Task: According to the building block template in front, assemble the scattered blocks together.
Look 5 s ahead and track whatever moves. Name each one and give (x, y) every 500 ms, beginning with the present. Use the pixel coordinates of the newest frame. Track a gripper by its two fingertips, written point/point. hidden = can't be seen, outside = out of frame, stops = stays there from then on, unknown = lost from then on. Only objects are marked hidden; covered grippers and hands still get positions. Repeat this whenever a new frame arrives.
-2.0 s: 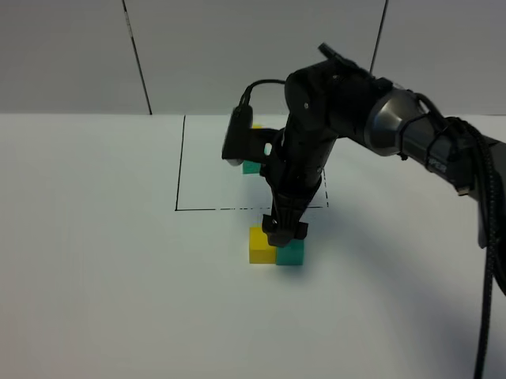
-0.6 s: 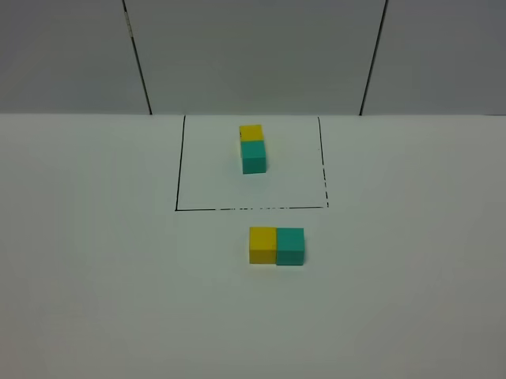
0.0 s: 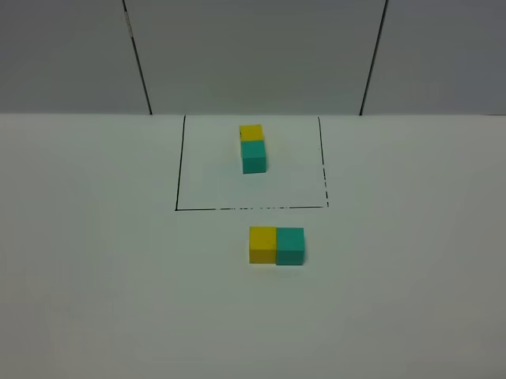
black robot gripper: outside outside outside outside outside (443, 284)/(456, 233) (402, 281)/(414, 230) (339, 276)/(347, 225) (282, 271)/(286, 220) (282, 274)/(286, 223) (283, 277)/(287, 225)

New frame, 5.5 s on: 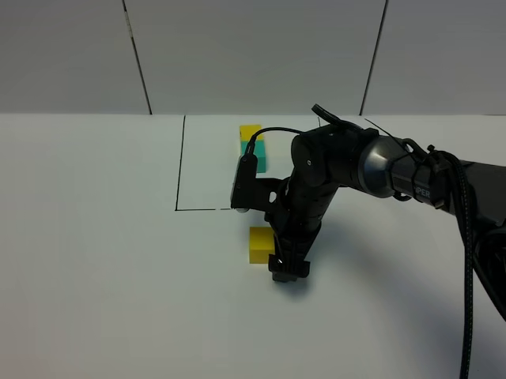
teal block: hidden hidden (290, 246) (290, 246) (288, 253) (286, 255) (291, 252) (301, 251) (275, 269) (268, 271) (265, 271)
black robot gripper: (284, 280)/(287, 227) (282, 281)/(285, 228) (279, 278)/(283, 226) (271, 279)/(278, 226) (272, 273)/(276, 240) (271, 273)/(275, 242) (269, 259)/(285, 234) (281, 248)/(315, 241) (257, 263)/(293, 263) (250, 266)/(286, 265) (246, 266)/(282, 264)

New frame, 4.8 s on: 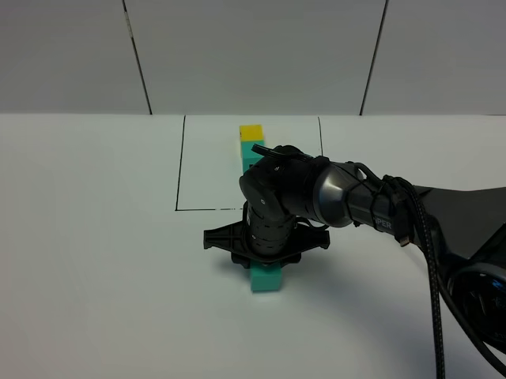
black robot gripper: (247, 266)/(283, 265) (245, 268)/(281, 266) (233, 270)/(290, 269) (222, 257)/(297, 256) (218, 234)/(298, 232) (374, 182)/(436, 178) outside outside outside outside outside

